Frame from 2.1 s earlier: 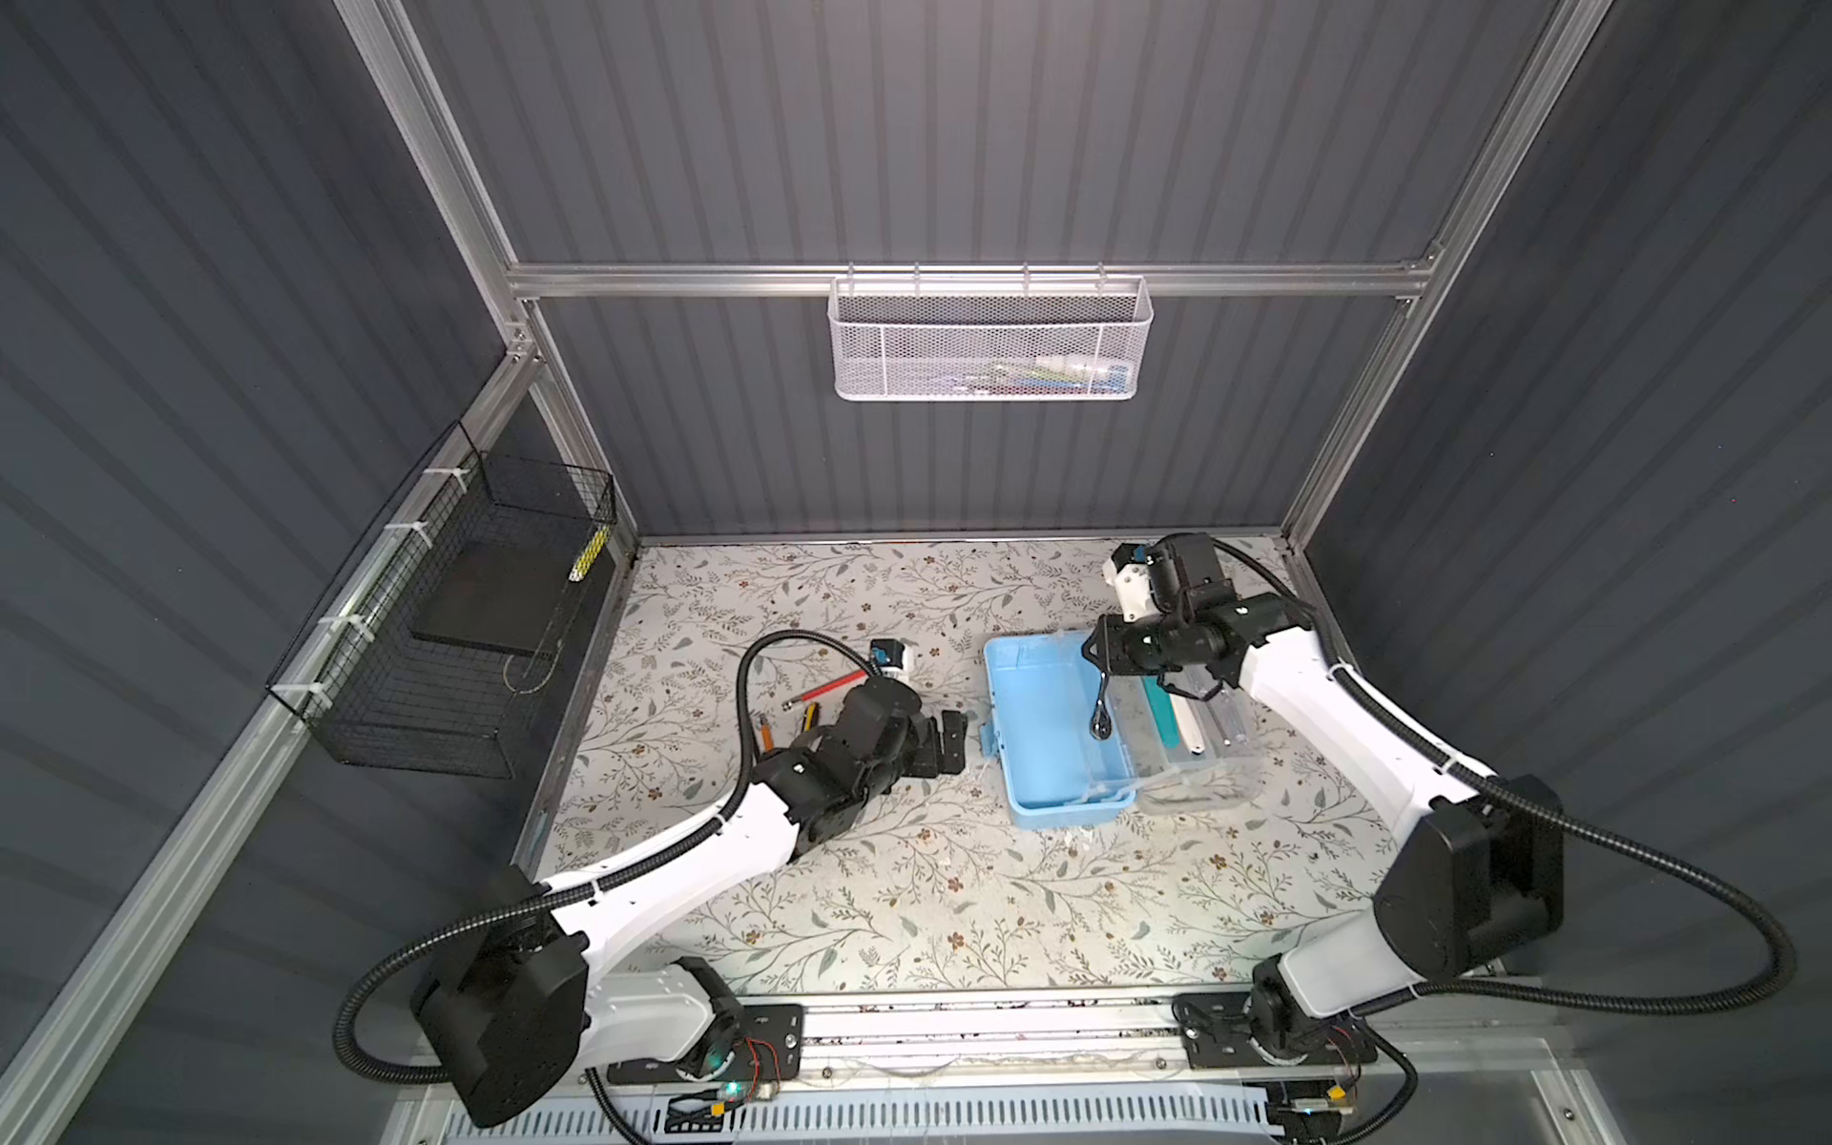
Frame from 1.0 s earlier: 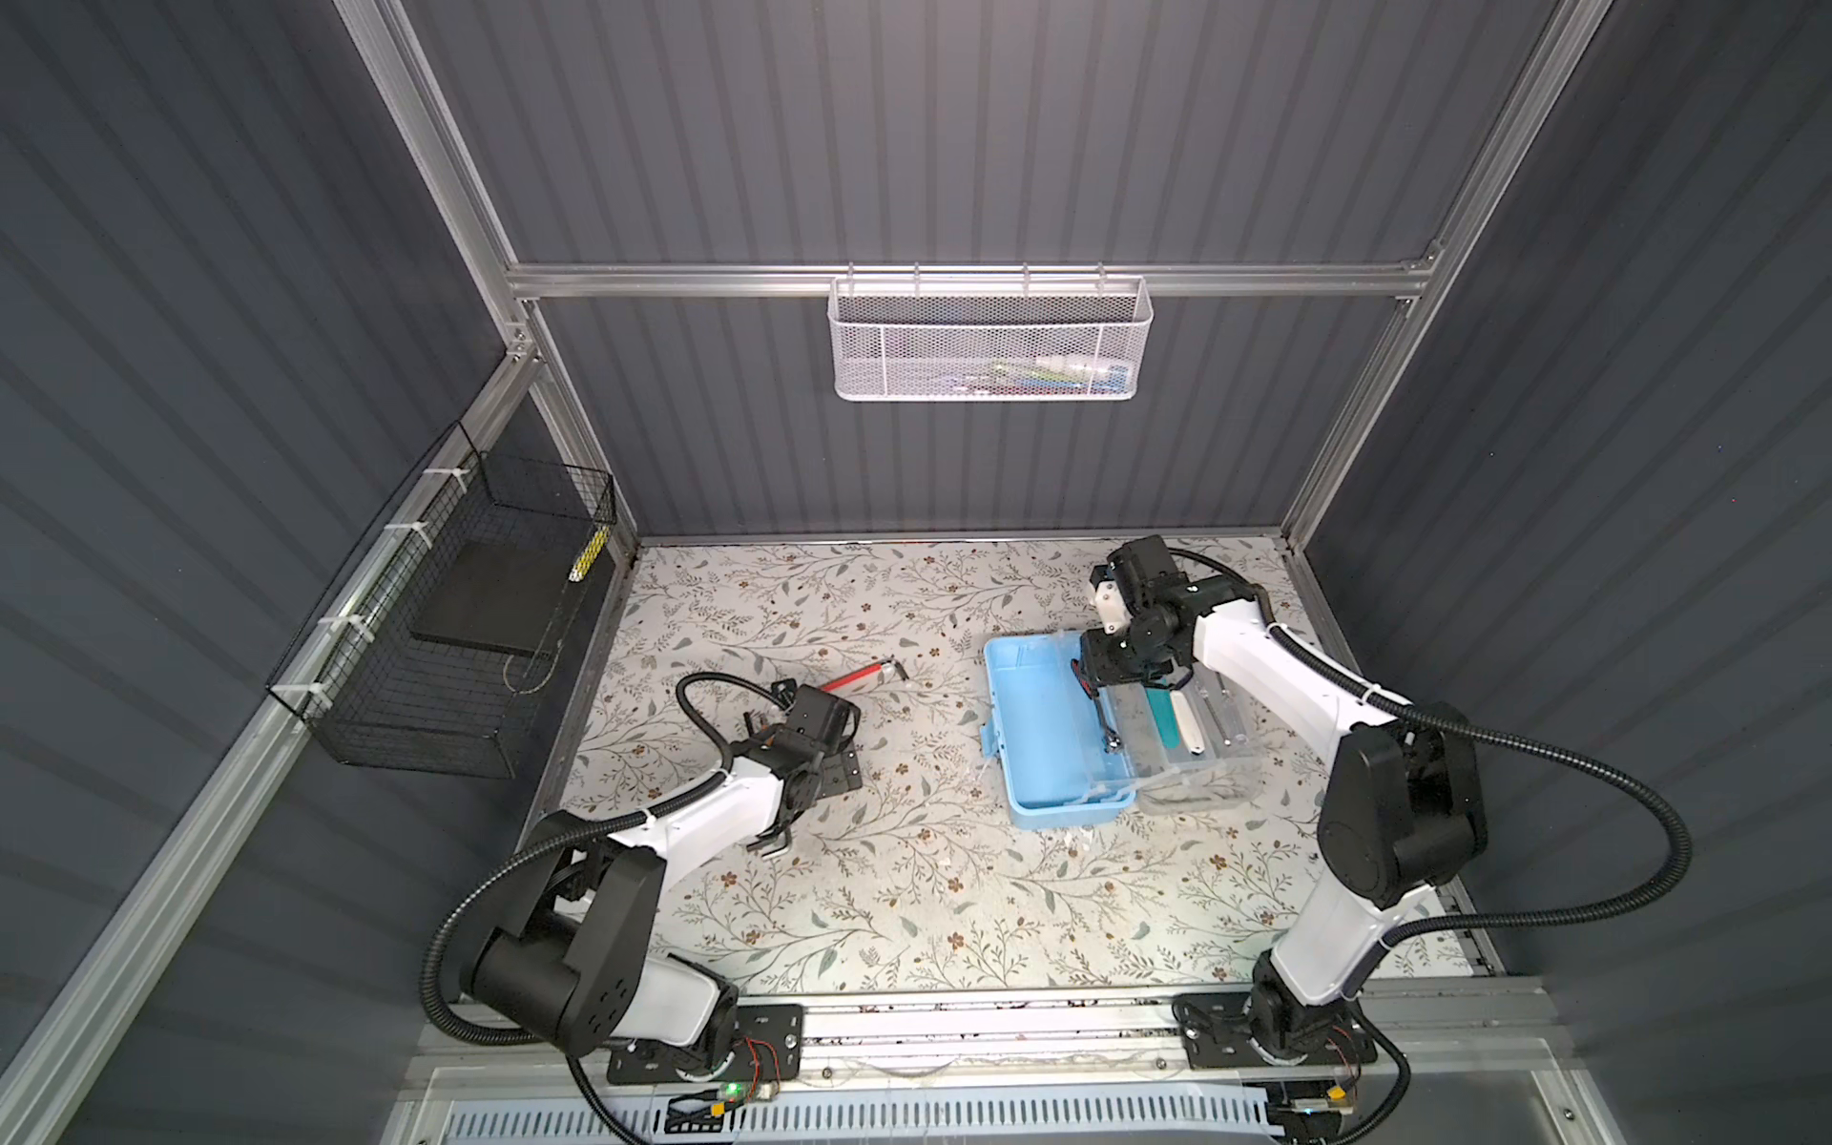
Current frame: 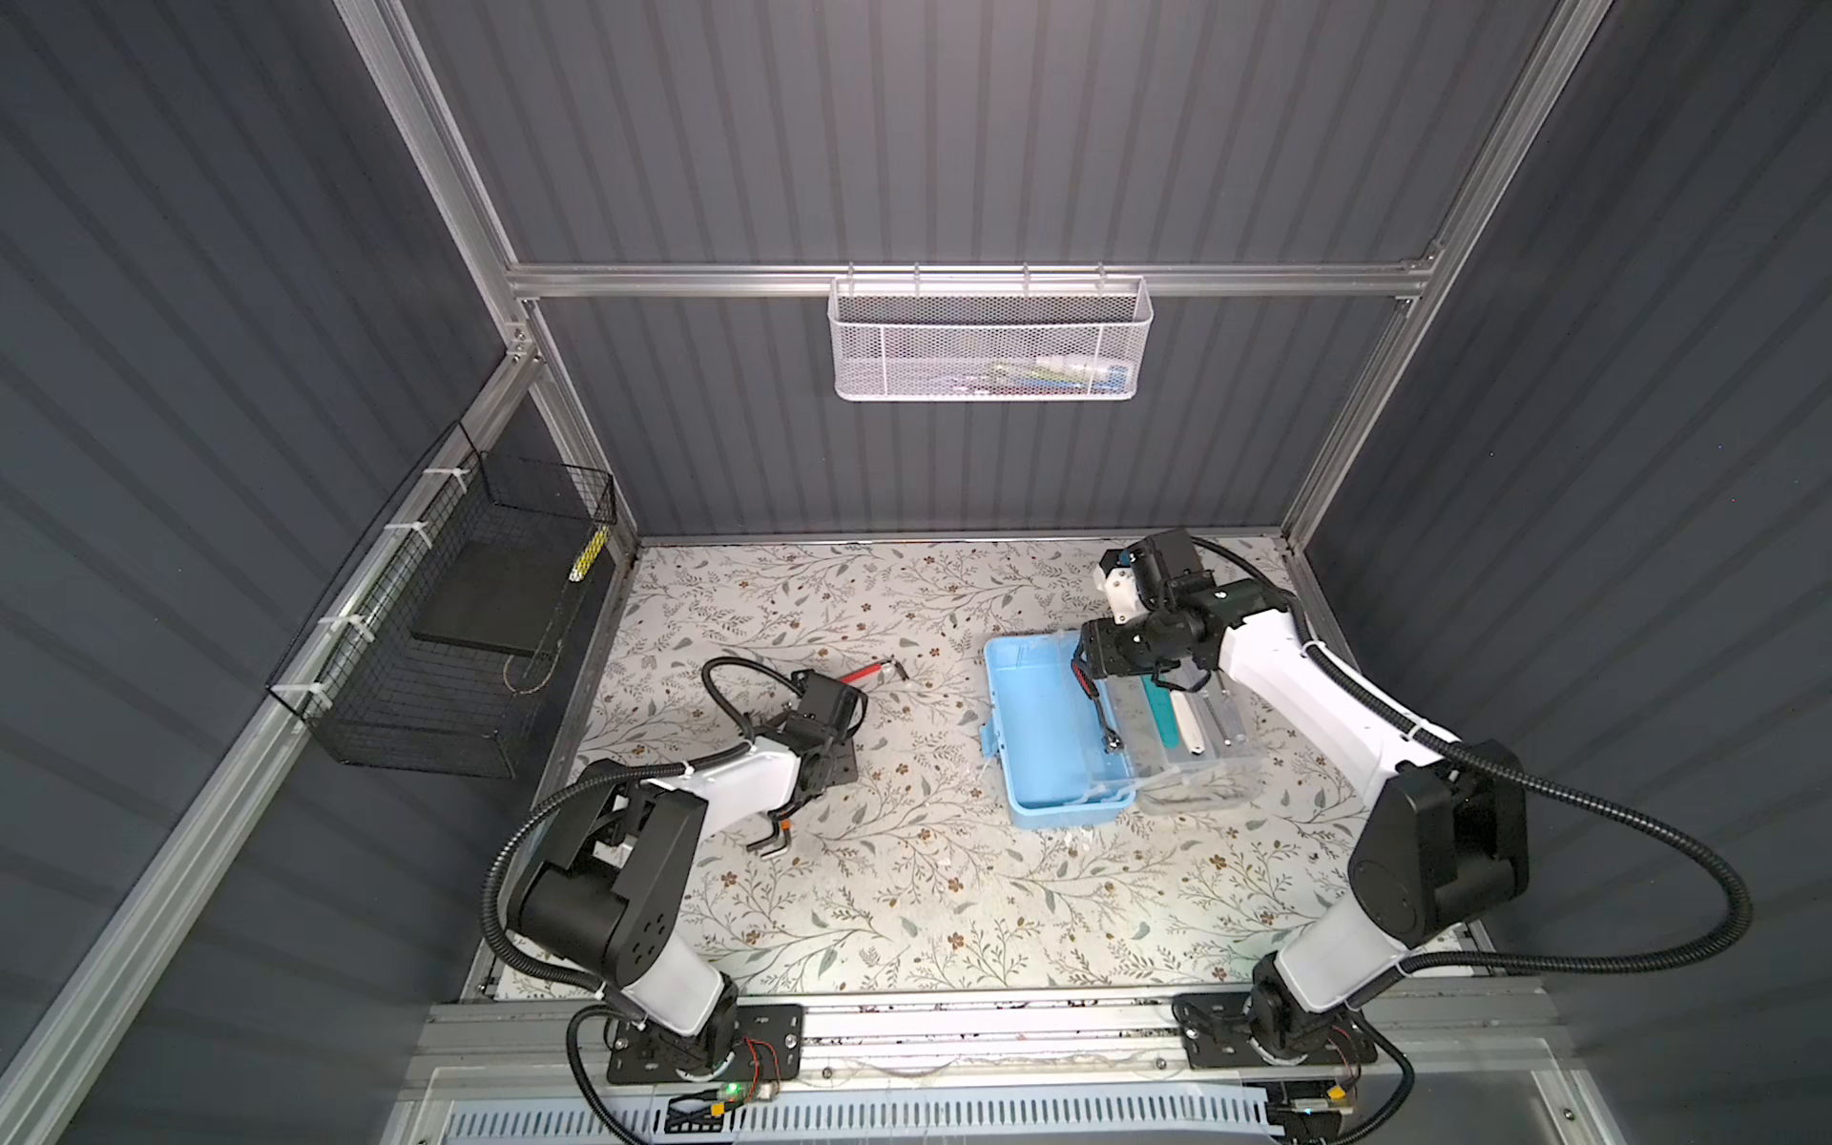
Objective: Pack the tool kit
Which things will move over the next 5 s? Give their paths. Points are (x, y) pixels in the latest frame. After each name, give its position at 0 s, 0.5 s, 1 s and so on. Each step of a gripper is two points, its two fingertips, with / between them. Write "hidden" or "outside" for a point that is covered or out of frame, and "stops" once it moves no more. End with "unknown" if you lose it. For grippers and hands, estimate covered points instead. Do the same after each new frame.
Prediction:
yellow and black ratchet: hidden hidden (922, 737) (973, 714) (987, 704) (1005, 694) (1052, 690) (1090, 694) (1096, 703) stops
robot's left gripper: (811, 762)/(834, 759) (854, 758)/(859, 757) (920, 756)/(925, 756) (969, 739)/(975, 739) (989, 721)/(994, 721) (992, 716)/(1008, 716) (919, 716)/(981, 714) (869, 740)/(935, 736) (864, 744)/(930, 738) (864, 744)/(930, 739) (840, 759)/(905, 748)
robot's right gripper: (1075, 654)/(1110, 651) (1074, 650)/(1109, 647) (1031, 667)/(1064, 666) (990, 667)/(1019, 667) (971, 675)/(992, 677) (981, 682)/(988, 683) (1051, 653)/(1059, 654) (1087, 672)/(1096, 672) (1086, 678)/(1095, 678) (1068, 678)/(1090, 677) (1062, 668)/(1100, 667)

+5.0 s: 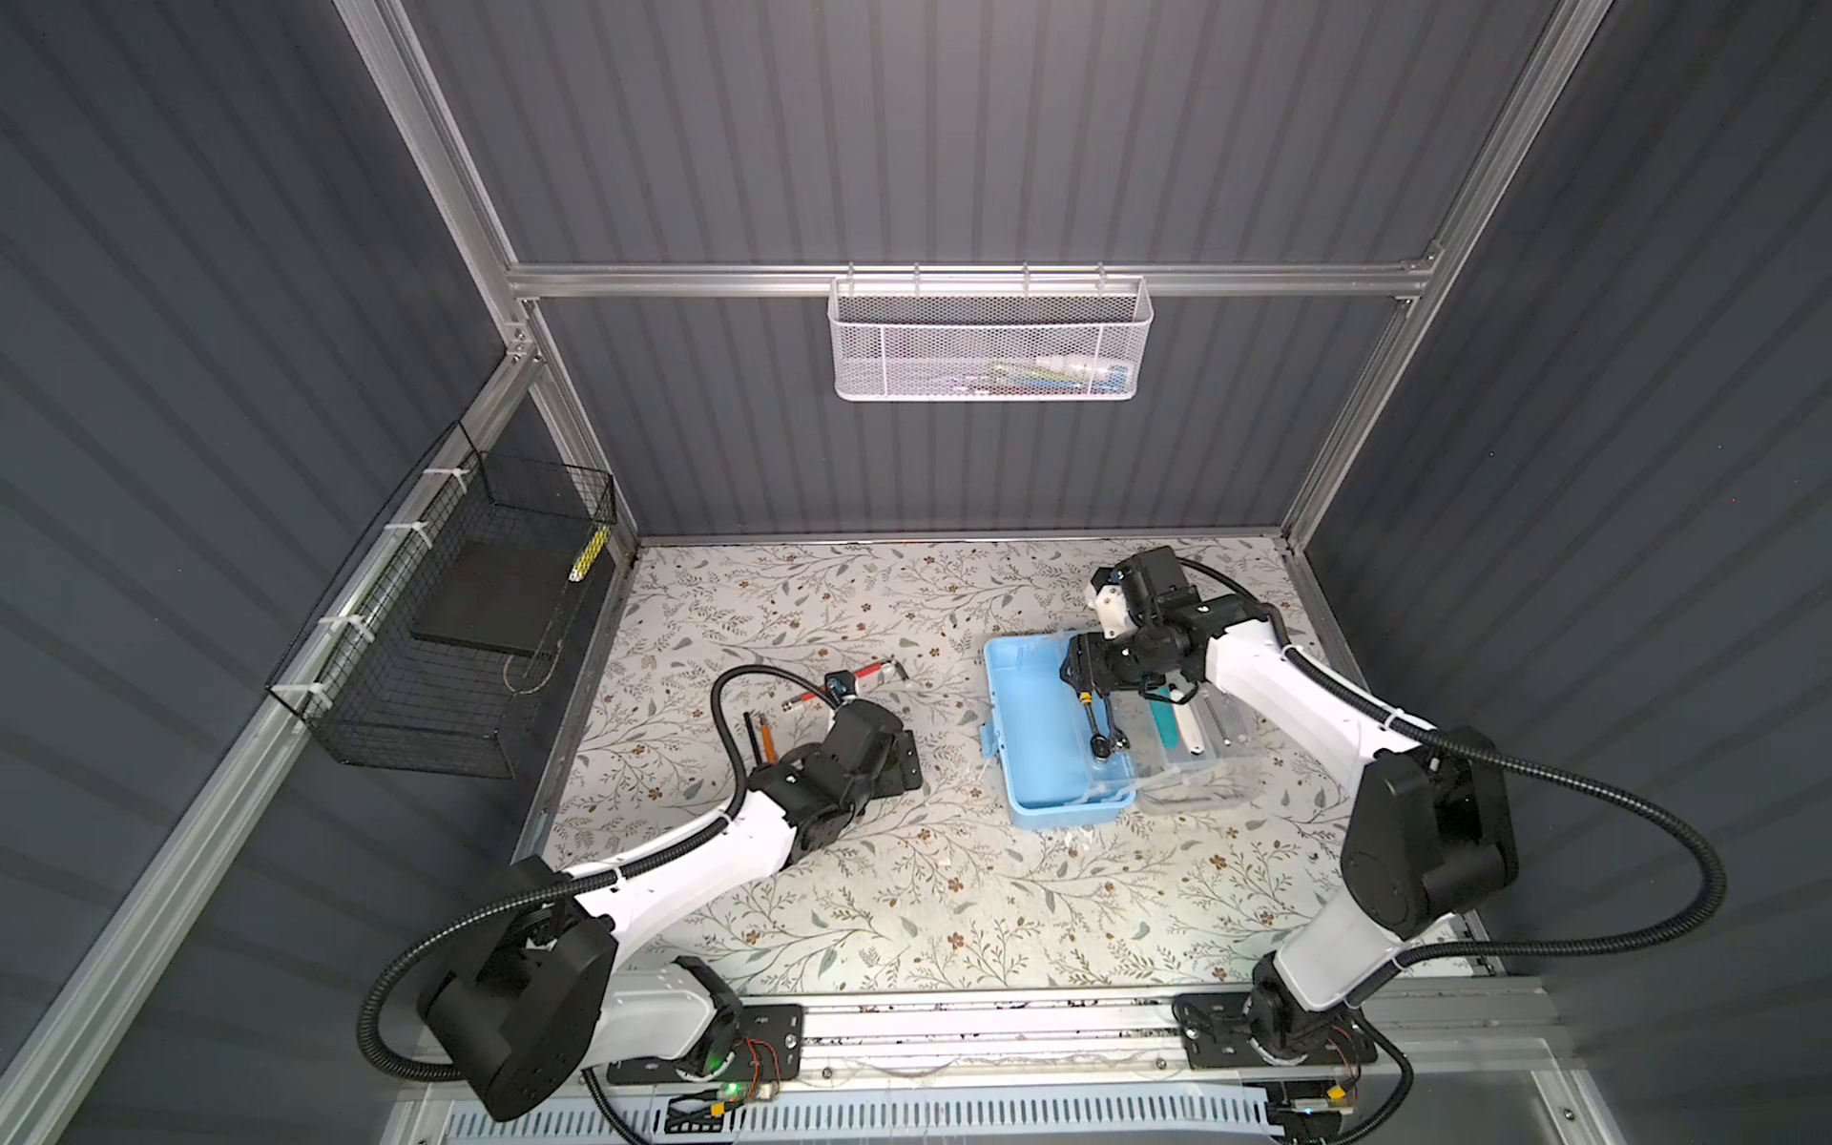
red hex key: (847, 681) (847, 681) (847, 681) (847, 681) (848, 682) (851, 686) (853, 696) (860, 712) (903, 700) (943, 705) (981, 716)
robot's left gripper: (843, 757)/(908, 746) (802, 772)/(867, 752) (776, 772)/(838, 748) (789, 705)/(843, 696) (816, 678)/(857, 687) (846, 682)/(856, 686) (852, 692)/(857, 693) (862, 711)/(867, 711) (899, 688)/(904, 687) (985, 684)/(990, 683) (1006, 705)/(1011, 703)
robot's right gripper: (1062, 669)/(1099, 668) (1056, 652)/(1105, 652) (1056, 652)/(1107, 652) (1062, 643)/(1115, 645) (1074, 637)/(1129, 641) (1088, 638)/(1144, 644) (1094, 644)/(1151, 651) (1096, 642)/(1153, 651) (1094, 641)/(1150, 651) (1109, 636)/(1165, 646) (1122, 642)/(1177, 654)

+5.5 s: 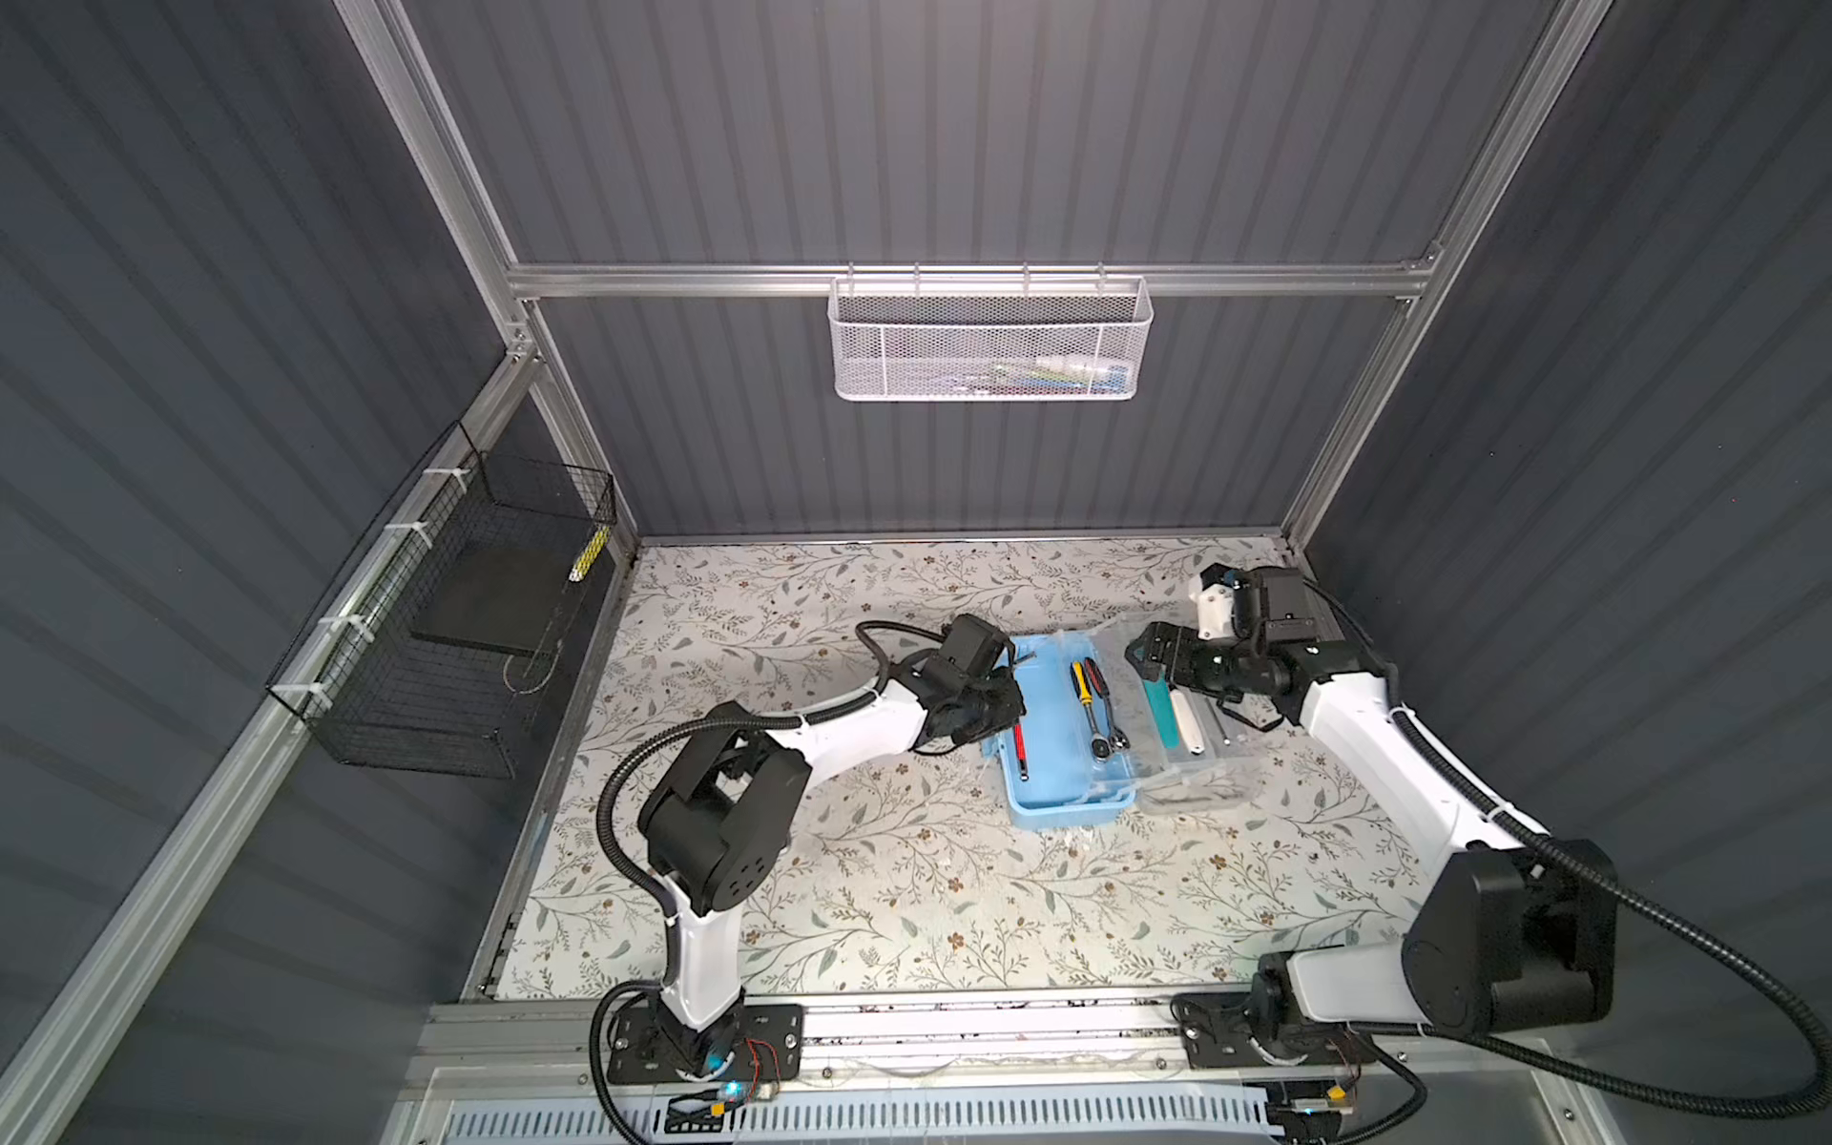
orange hex key: hidden hidden (776, 784) (776, 784) (779, 784) (791, 782) (819, 768) (891, 725) (996, 681) (1027, 698) (1042, 721)
robot's left gripper: (1012, 712)/(1019, 708) (1001, 704)/(1031, 692) (879, 717)/(929, 692) (795, 764)/(841, 736) (777, 794)/(818, 768) (779, 803)/(808, 786) (818, 779)/(823, 777) (885, 741)/(890, 739) (996, 691)/(1002, 689) (1040, 711)/(1045, 709) (1040, 732)/(1045, 730)

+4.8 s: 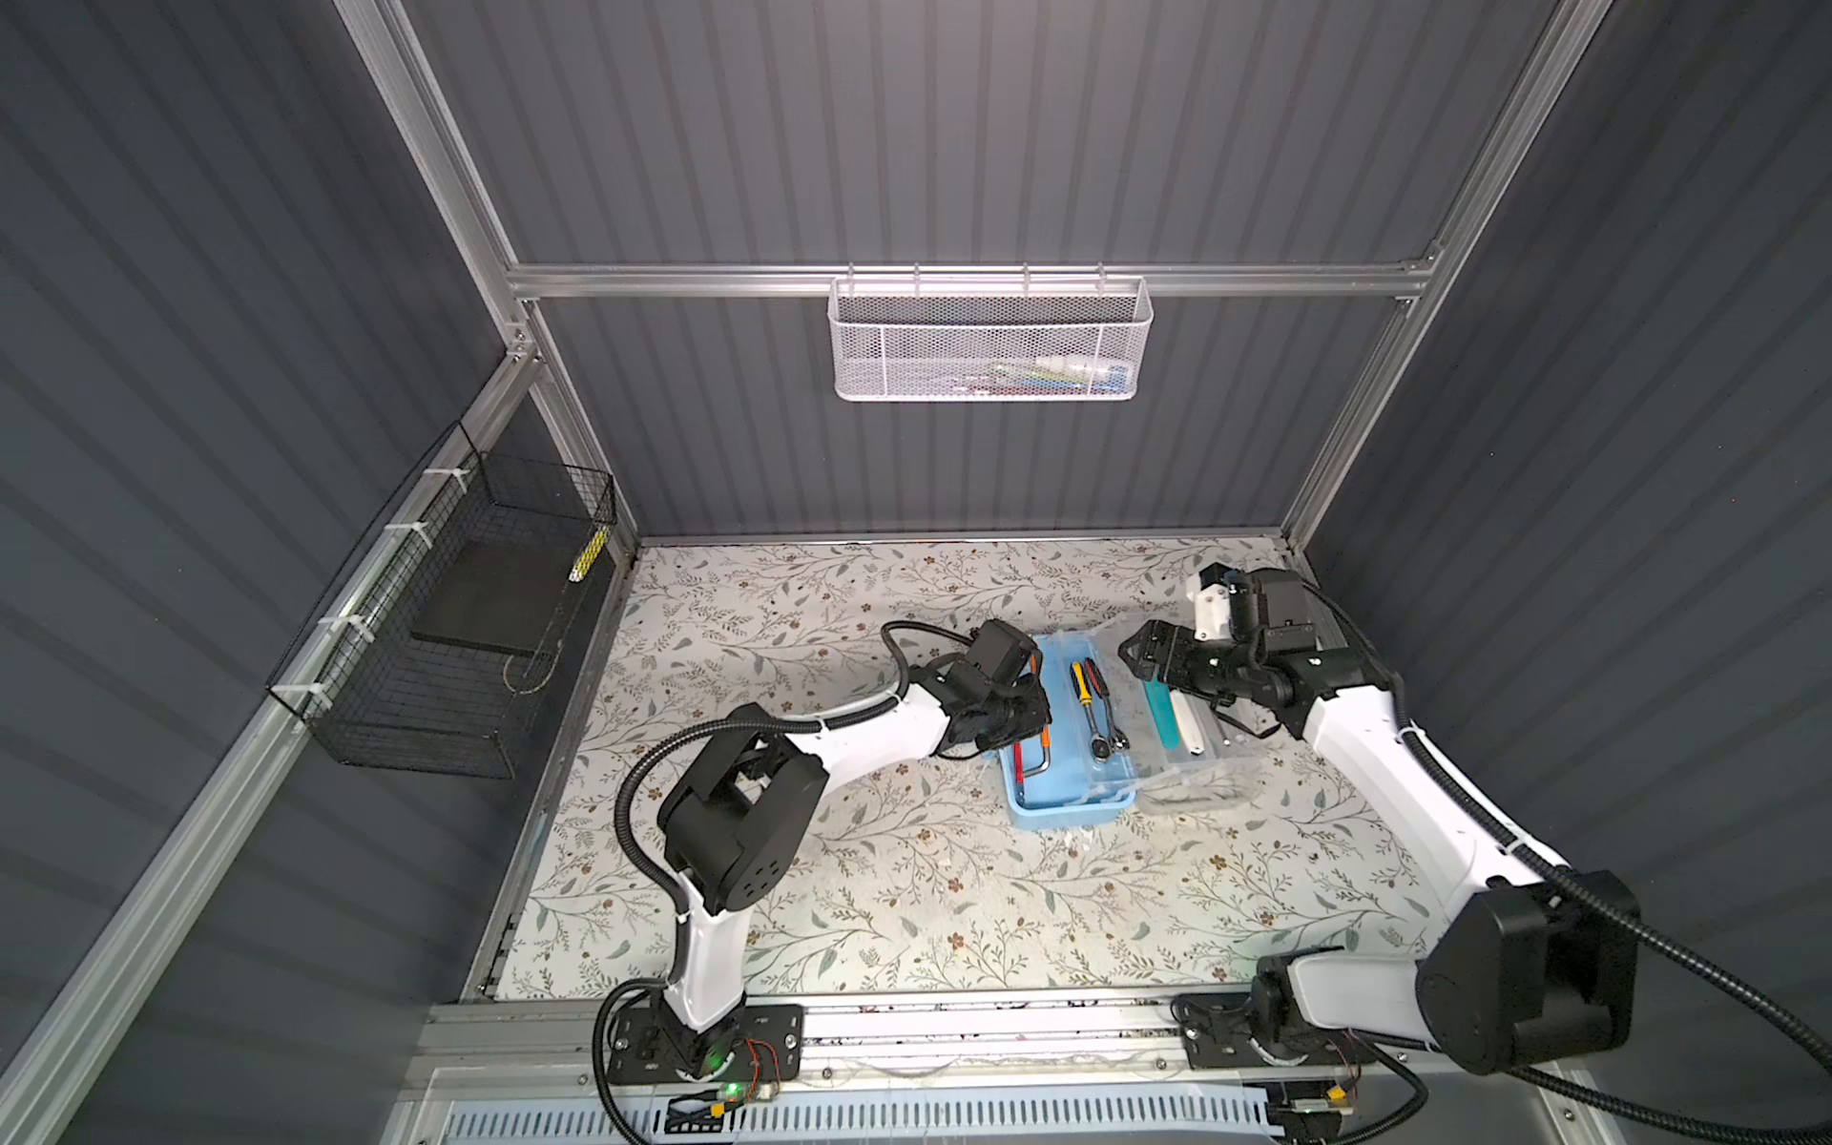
black hex key: hidden hidden (761, 781) (761, 781) (761, 781) (766, 780) (796, 769) (871, 727) (979, 678) (1025, 672) (1032, 658)
robot's left gripper: (1042, 719)/(1047, 717) (1039, 731)/(1055, 724) (1010, 711)/(1058, 695) (839, 743)/(904, 713) (751, 796)/(806, 765) (763, 812)/(787, 799) (795, 791)/(800, 789) (873, 724)/(877, 723) (994, 707)/(998, 706) (1023, 698)/(1027, 697) (1032, 686)/(1036, 686)
robot's right gripper: (1121, 646)/(1171, 661) (1122, 646)/(1172, 661) (1122, 646)/(1172, 661) (1122, 647)/(1172, 662) (1123, 648)/(1173, 663) (1123, 650)/(1173, 666) (1124, 650)/(1174, 666) (1105, 648)/(1151, 661) (1037, 646)/(1070, 656) (1014, 648)/(1032, 655) (1017, 650)/(1019, 652)

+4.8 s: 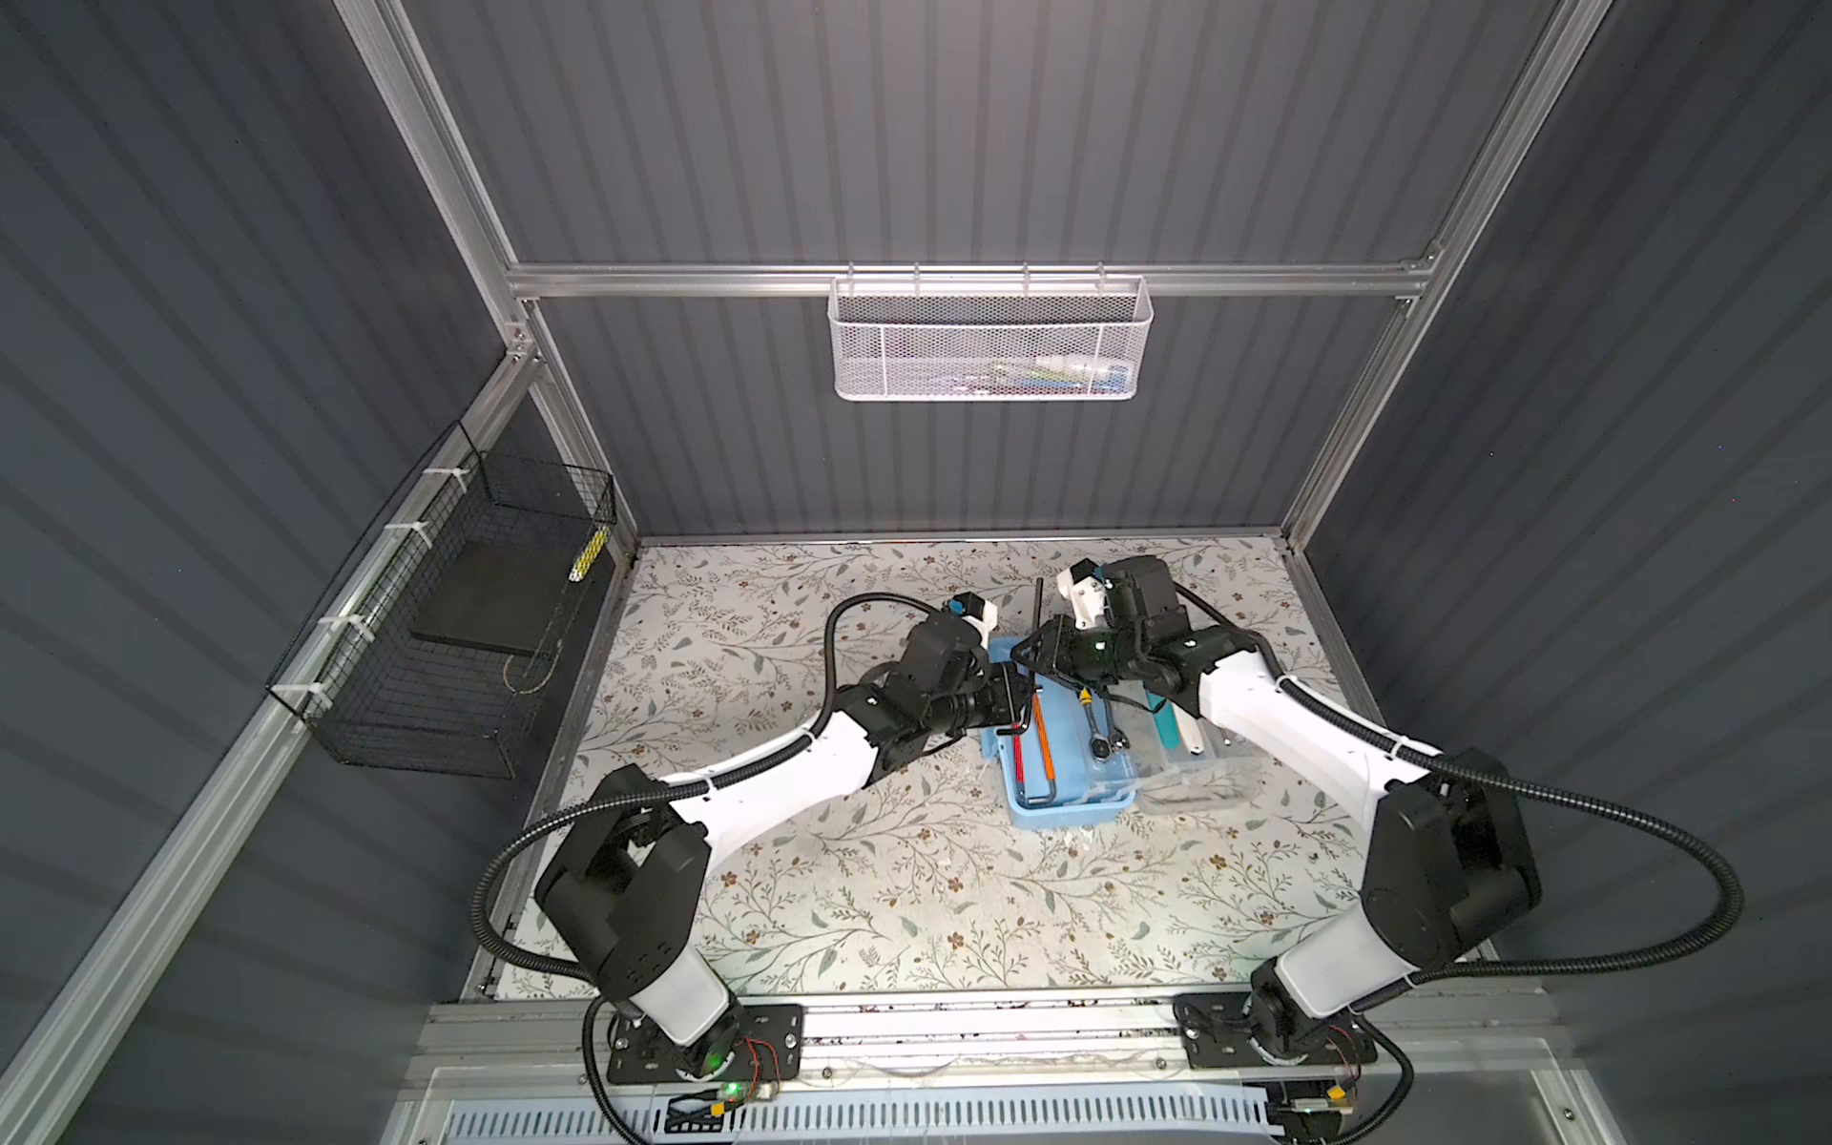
black hex key: (1030, 661) (1035, 654) (1034, 704) (1030, 739) (1029, 745) (1030, 747) (1030, 747) (1030, 747) (1030, 747) (1023, 748) (1013, 750)
robot's left gripper: (1031, 688)/(1034, 688) (1001, 694)/(1044, 688) (897, 723)/(954, 702) (902, 739)/(960, 718) (918, 766)/(969, 747) (924, 761)/(973, 746) (936, 733)/(988, 724) (952, 733)/(1002, 727) (955, 729)/(1007, 722) (969, 727)/(1019, 719) (981, 733)/(1030, 725)
robot's right gripper: (1013, 651)/(1022, 655) (1018, 647)/(1021, 648) (1023, 702)/(1028, 702) (1019, 718)/(1024, 719) (1010, 712)/(1036, 713) (1011, 665)/(1070, 667) (1150, 638)/(1216, 652) (1211, 659)/(1270, 686) (1190, 664)/(1234, 689) (1182, 661)/(1221, 685) (1177, 658)/(1214, 682)

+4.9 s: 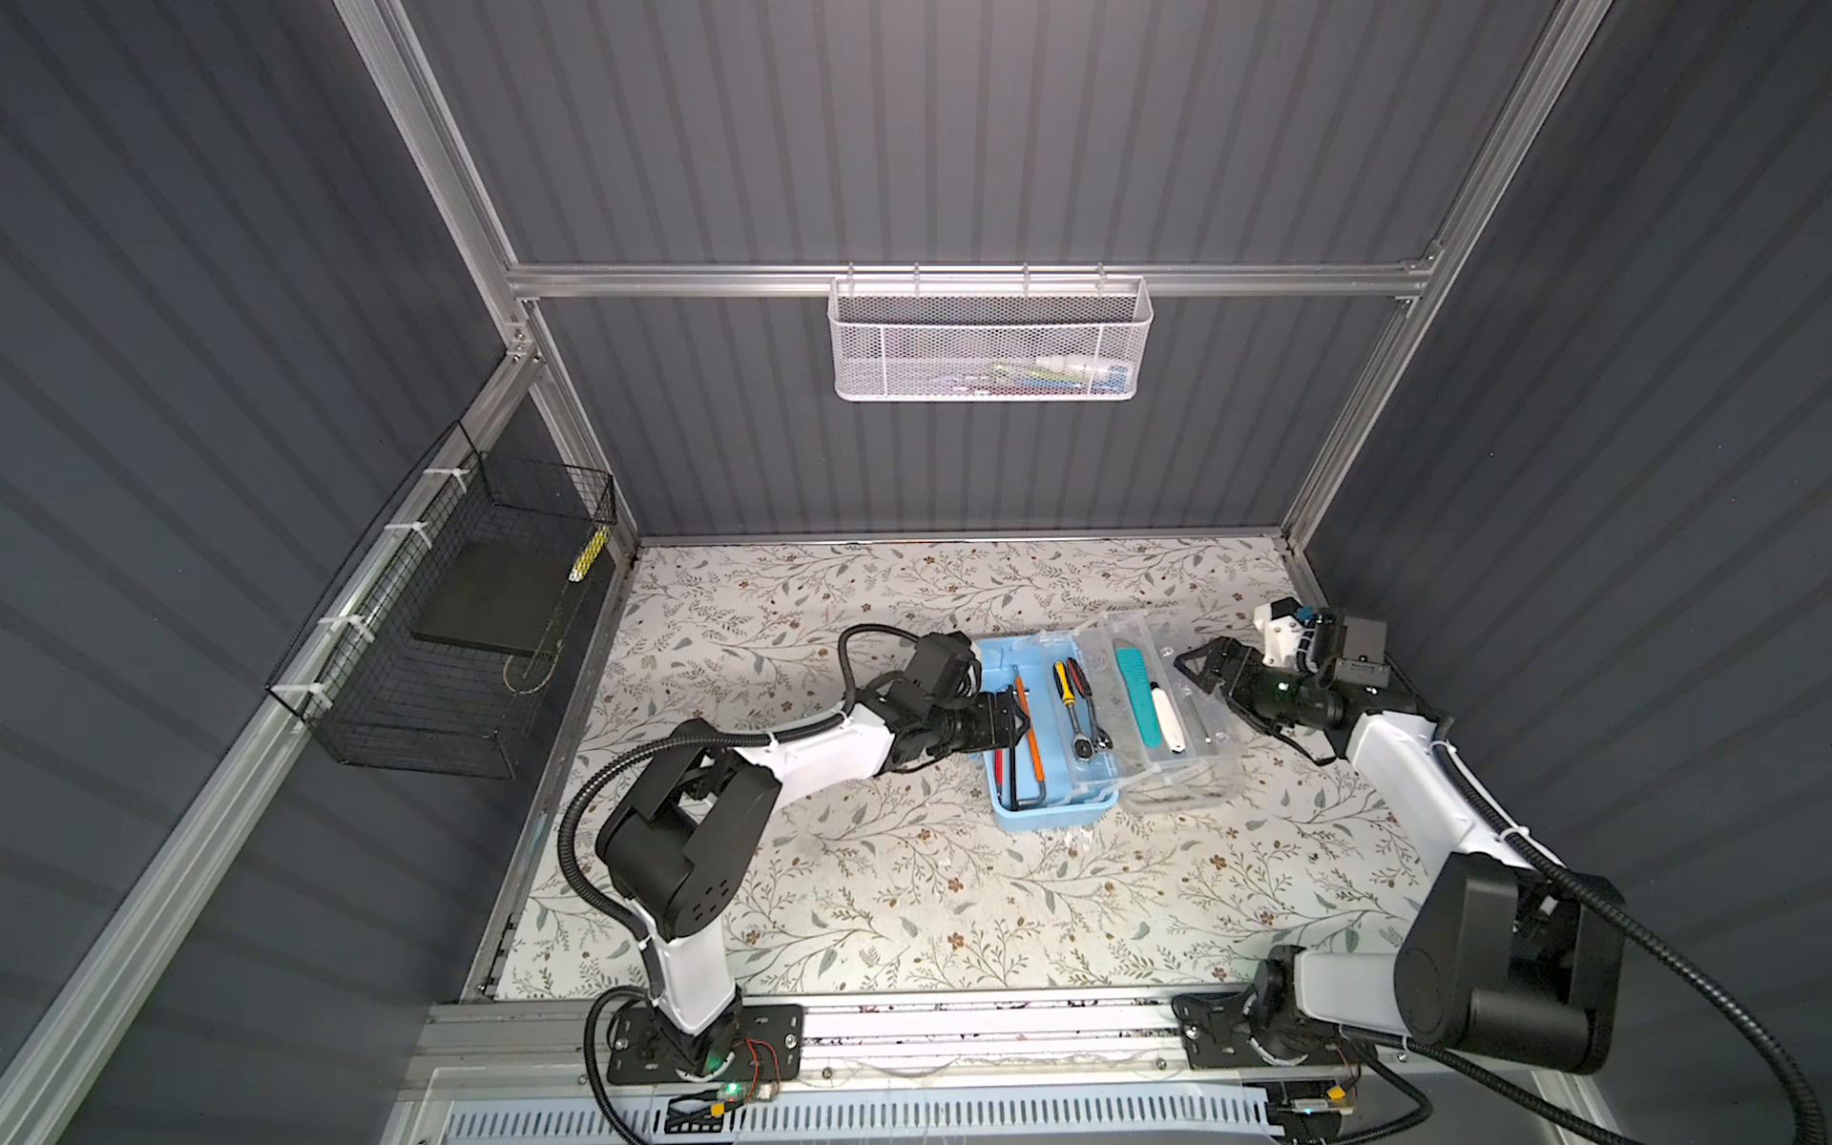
red and black ratchet: (1088, 701) (1082, 698) (1062, 698) (1056, 698) (1050, 698) (1048, 698) (1046, 699) (1039, 701) (1085, 704) stops
yellow and black ratchet: (1073, 710) (1065, 707) (1045, 704) (1042, 704) (1036, 704) (1036, 704) (1035, 705) (1028, 707) (1068, 710) stops
robot's left gripper: (981, 733)/(1029, 725) (980, 733)/(1029, 723) (980, 734)/(1029, 724) (975, 742)/(1026, 733) (966, 739)/(1019, 733) (976, 725)/(1031, 721) (987, 726)/(1033, 725) (986, 730)/(1025, 728) (993, 732)/(1024, 731) (974, 730)/(1025, 728) (949, 765)/(1004, 764)
robot's right gripper: (1179, 659)/(1216, 683) (1167, 652)/(1201, 675) (1122, 648)/(1161, 668) (1109, 652)/(1154, 670) (1095, 656)/(1144, 672) (1091, 658)/(1143, 673) (1091, 659)/(1142, 674) (1079, 639)/(1134, 653) (1138, 607)/(1205, 624) (1176, 669)/(1238, 693) (1160, 674)/(1210, 699)

